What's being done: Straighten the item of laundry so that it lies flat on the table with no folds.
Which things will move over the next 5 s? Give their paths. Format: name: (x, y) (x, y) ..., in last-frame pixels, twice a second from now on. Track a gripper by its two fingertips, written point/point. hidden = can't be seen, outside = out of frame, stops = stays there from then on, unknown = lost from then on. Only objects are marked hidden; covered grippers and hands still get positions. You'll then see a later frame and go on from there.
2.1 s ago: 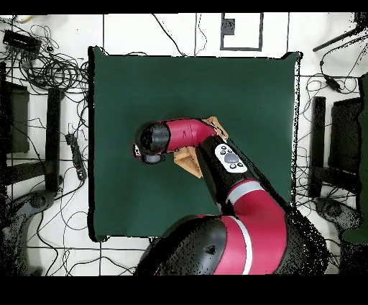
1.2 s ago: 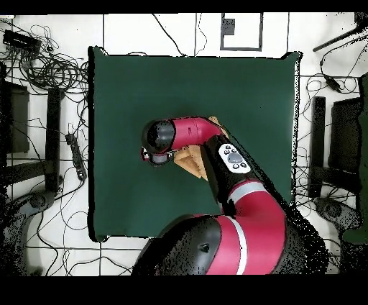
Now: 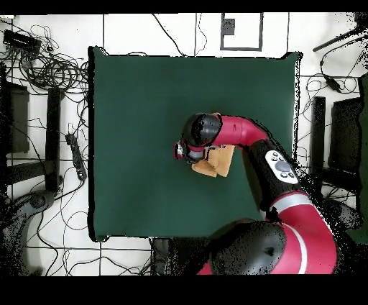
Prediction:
orange towel: (212, 144) (218, 140) (216, 141) stops
gripper: (181, 161)/(191, 162) (192, 158)/(202, 160) (197, 148)/(209, 151) (200, 142)/(212, 145) (191, 143)/(203, 145) (186, 145)/(196, 146) (185, 147)/(196, 148) (190, 142)/(200, 144) stops

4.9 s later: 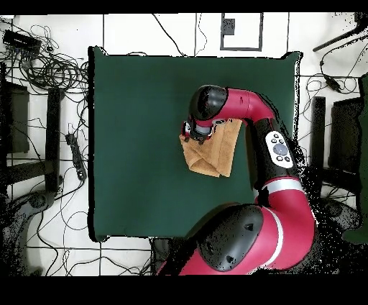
gripper: (189, 142)/(199, 144) (189, 142)/(199, 144) (190, 143)/(200, 145) (189, 144)/(200, 146) (189, 143)/(200, 146) (191, 142)/(202, 144) (192, 135)/(204, 138) (195, 132)/(206, 135) (195, 125)/(206, 128) (194, 119)/(204, 121) (194, 118)/(204, 121)

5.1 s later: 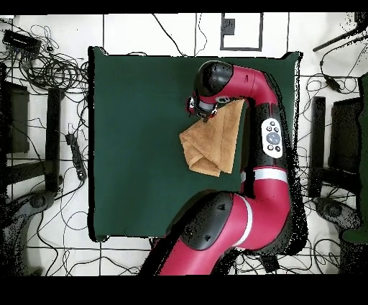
gripper: (194, 118)/(204, 121) (195, 117)/(204, 120) (202, 119)/(202, 119) (202, 119)/(202, 119) (202, 119)/(202, 119) (202, 119)/(202, 119) (202, 119)/(202, 119) (202, 119)/(202, 119) (200, 119)/(200, 119) (197, 119)/(197, 119) (197, 119)/(197, 119)

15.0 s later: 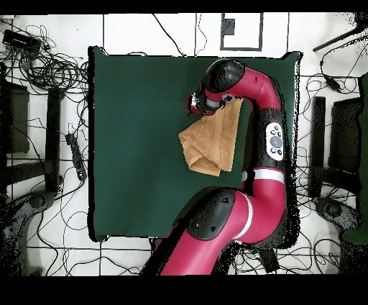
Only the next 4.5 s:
gripper: (192, 117)/(197, 118) (191, 116)/(197, 118) (191, 117)/(197, 118) (190, 117)/(196, 118) (188, 117)/(197, 119) (187, 118)/(197, 119) (187, 118)/(197, 120) (186, 117)/(196, 119) stops

